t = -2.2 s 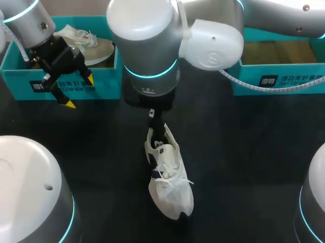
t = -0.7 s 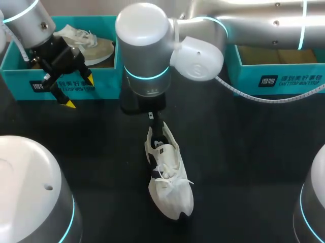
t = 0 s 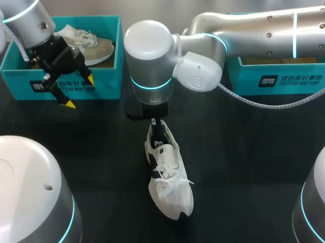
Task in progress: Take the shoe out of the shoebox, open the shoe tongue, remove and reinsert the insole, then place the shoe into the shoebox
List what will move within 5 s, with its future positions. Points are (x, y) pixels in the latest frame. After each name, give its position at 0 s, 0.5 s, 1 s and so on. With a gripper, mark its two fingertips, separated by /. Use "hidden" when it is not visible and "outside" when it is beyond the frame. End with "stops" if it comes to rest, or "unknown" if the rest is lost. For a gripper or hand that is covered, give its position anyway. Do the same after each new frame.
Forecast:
white sneaker: (170, 173) (170, 173) (170, 173) (173, 164) (179, 145) (184, 126) (204, 98) (232, 69) (252, 53) (276, 31) (275, 29)
robot's right gripper: (158, 135)/(155, 113) (158, 137)/(156, 114) (159, 130)/(158, 123) (160, 125)/(160, 121) (173, 95)/(173, 90) (177, 78)/(177, 73) (198, 53)/(198, 49) (226, 30)/(226, 26) (240, 17)/(240, 12) outside outside

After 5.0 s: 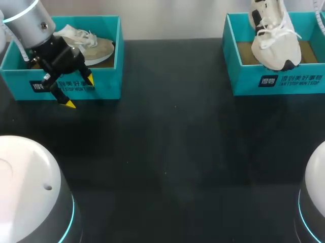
white sneaker: (275, 29) (300, 10) (297, 9) (291, 14) (284, 14) (289, 11) (292, 14) (294, 21) (295, 29) (293, 37) (292, 44)

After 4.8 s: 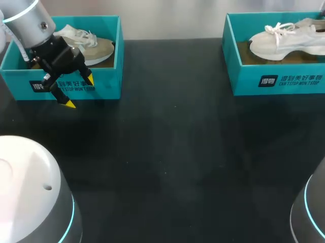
white sneaker: (293, 41) (291, 48) (289, 55) (287, 62) (285, 65) (283, 68) (283, 68) stops
robot's right gripper: outside outside outside outside (320, 66)/(324, 66) (317, 69)/(322, 69) (314, 71)/(324, 71) (307, 69)/outside (306, 64)/outside (307, 54)/outside (306, 47)/outside

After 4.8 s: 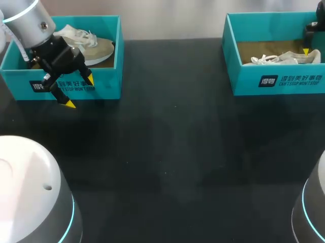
robot's left gripper: (89, 83)/(73, 103) (89, 83)/(73, 103) (89, 83)/(73, 103) (86, 72)/(69, 93) (70, 52)/(49, 68) (53, 38)/(30, 52) (51, 36)/(28, 49) (49, 29)/(25, 37) (41, 20)/(17, 23) (40, 21)/(16, 23) (43, 23)/(20, 23)

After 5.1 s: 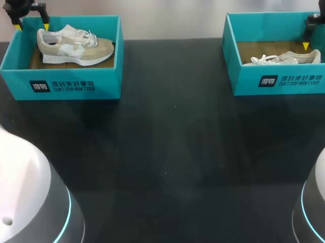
beige sneaker: (75, 47) (75, 47) (75, 47) (75, 47) (75, 47) (75, 47) (75, 46) (70, 37) (63, 26) (56, 13) (53, 13)
robot's left gripper: (45, 24)/(22, 25) (49, 33)/(27, 32) (52, 39)/(31, 38) (53, 43)/(33, 43) (52, 45)/(35, 45) (51, 43)/(33, 43) (43, 44)/(38, 44) (38, 39)/(34, 39) (29, 25)/(25, 25) (18, 11)/(13, 10) (6, 7)/(1, 7)

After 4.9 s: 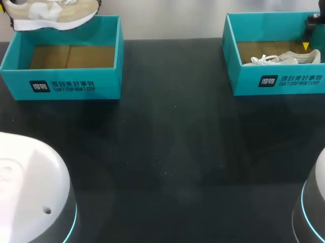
beige sneaker: (51, 9) (61, 29) (75, 58) (94, 86) (114, 112) (131, 134) (144, 150) (156, 162) (163, 165) (165, 166) (166, 167)
robot's left gripper: (7, 6)/(2, 6) (11, 24)/(5, 24) (28, 57)/(22, 57) (27, 68)/(21, 67) (58, 105)/(51, 104) (76, 130)/(70, 129) (90, 146)/(85, 146) (104, 155)/(99, 154) (112, 158)/(107, 158) (116, 159)/(111, 159) (121, 160)/(110, 159)

